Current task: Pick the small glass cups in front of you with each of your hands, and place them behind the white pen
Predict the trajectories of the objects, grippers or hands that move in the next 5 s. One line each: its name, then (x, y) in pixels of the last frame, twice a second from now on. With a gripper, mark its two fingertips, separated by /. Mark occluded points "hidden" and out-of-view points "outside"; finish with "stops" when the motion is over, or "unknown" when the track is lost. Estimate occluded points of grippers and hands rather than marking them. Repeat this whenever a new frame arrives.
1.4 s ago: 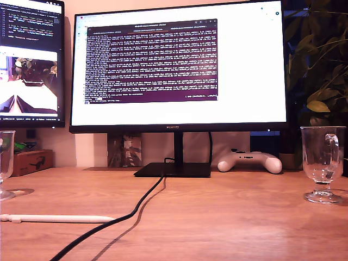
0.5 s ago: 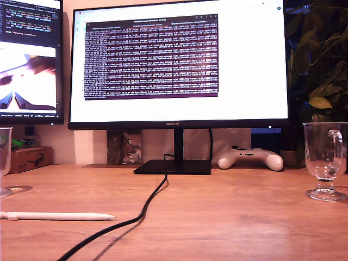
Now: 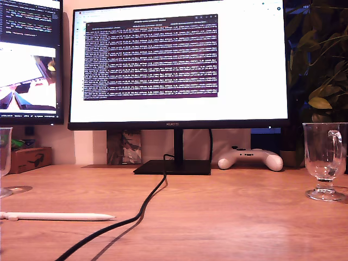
clear footed glass cup: (326, 161) (326, 161) (326, 161) (326, 161) (323, 160) (321, 159) (319, 159) (318, 158) (319, 159) (310, 153) (246, 127)
clear footed glass cup: (0, 162) (0, 162) (0, 162) (0, 162) (0, 162) (0, 162) (0, 162) (0, 162) (0, 161) (0, 149) (25, 132)
right gripper: outside outside (322, 130)/(345, 130) (323, 137)/(344, 137) (324, 148)/(337, 147) (323, 151)/(333, 149) (322, 150)/(331, 149) (322, 150)/(331, 149) (323, 150)/(332, 149) (317, 137)/(326, 137) (254, 107)/(264, 107)

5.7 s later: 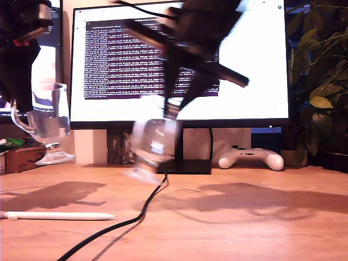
clear footed glass cup: (154, 139) (141, 146) (121, 156) (117, 152) (113, 148) (109, 154) (105, 160) (102, 166) stops
clear footed glass cup: (46, 123) (48, 125) (50, 128) (49, 135) (49, 138) (47, 141) (46, 144) (45, 147) (49, 154) (52, 164) (54, 166)
left gripper: (22, 113)/(29, 110) (24, 114)/(31, 112) (26, 117)/(33, 114) (23, 124)/(32, 122) (23, 126)/(32, 124) (22, 129)/(30, 127) (20, 132)/(29, 129) (18, 134)/(27, 132) (25, 142)/(33, 139) (23, 149)/(34, 147) (25, 145)/(33, 144)
right gripper: (164, 113)/(175, 114) (148, 124)/(159, 124) (125, 139)/(136, 139) (120, 138)/(132, 137) (116, 136)/(128, 136) (111, 139)/(127, 141) (107, 142)/(125, 146) (102, 145)/(123, 152) (89, 112)/(120, 119) (85, 74)/(113, 86) (90, 75)/(117, 88)

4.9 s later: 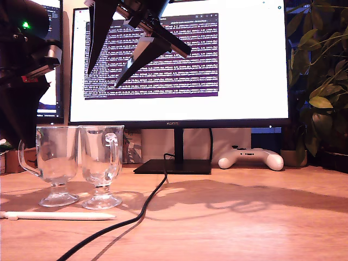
clear footed glass cup: (102, 166) (102, 166) (102, 166) (102, 166) (102, 166) (102, 166) (102, 166) (102, 167) (103, 170) (104, 173) (104, 173)
clear footed glass cup: (54, 166) (54, 166) (54, 166) (54, 166) (54, 166) (54, 166) (54, 166) (55, 166) (57, 169) (59, 172) (59, 172)
left gripper: (28, 148)/(34, 146) (13, 132)/(29, 133) (0, 106)/(4, 103) outside outside outside outside outside outside outside outside
right gripper: (89, 75)/(115, 88) (97, 77)/(123, 89) (226, 98)/(228, 98) (284, 89)/(287, 89) (313, 88)/(316, 88) outside outside outside outside outside outside

